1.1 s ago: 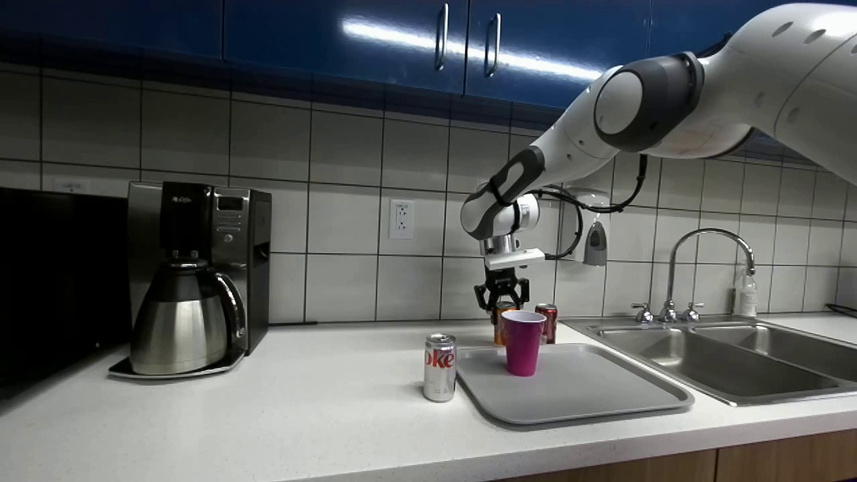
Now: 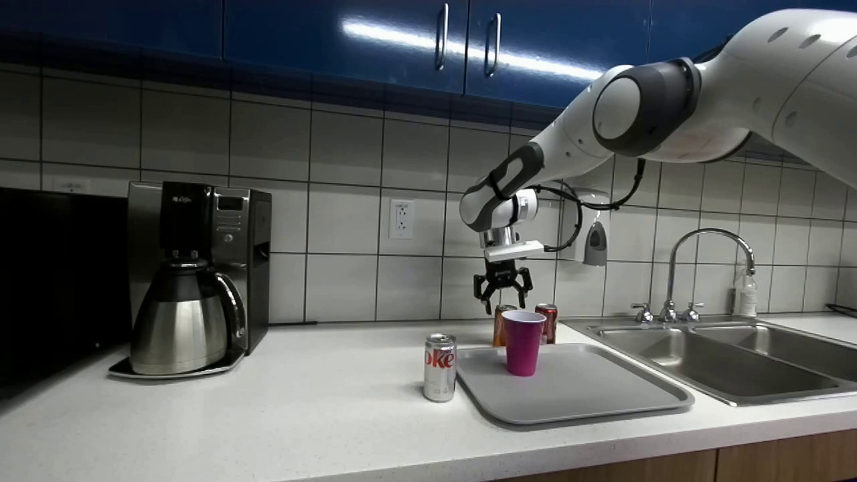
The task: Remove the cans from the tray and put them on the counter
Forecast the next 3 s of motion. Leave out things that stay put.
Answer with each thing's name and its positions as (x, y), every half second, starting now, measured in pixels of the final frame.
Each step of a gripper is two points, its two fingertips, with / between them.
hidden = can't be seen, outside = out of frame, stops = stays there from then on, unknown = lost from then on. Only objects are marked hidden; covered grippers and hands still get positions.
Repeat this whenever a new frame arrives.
gripper: (521, 308)/(491, 314) (520, 295)/(490, 301) (523, 288)/(492, 292) (533, 286)/(501, 290) (550, 286)/(517, 290) (569, 286)/(533, 290) (588, 283)/(550, 286)

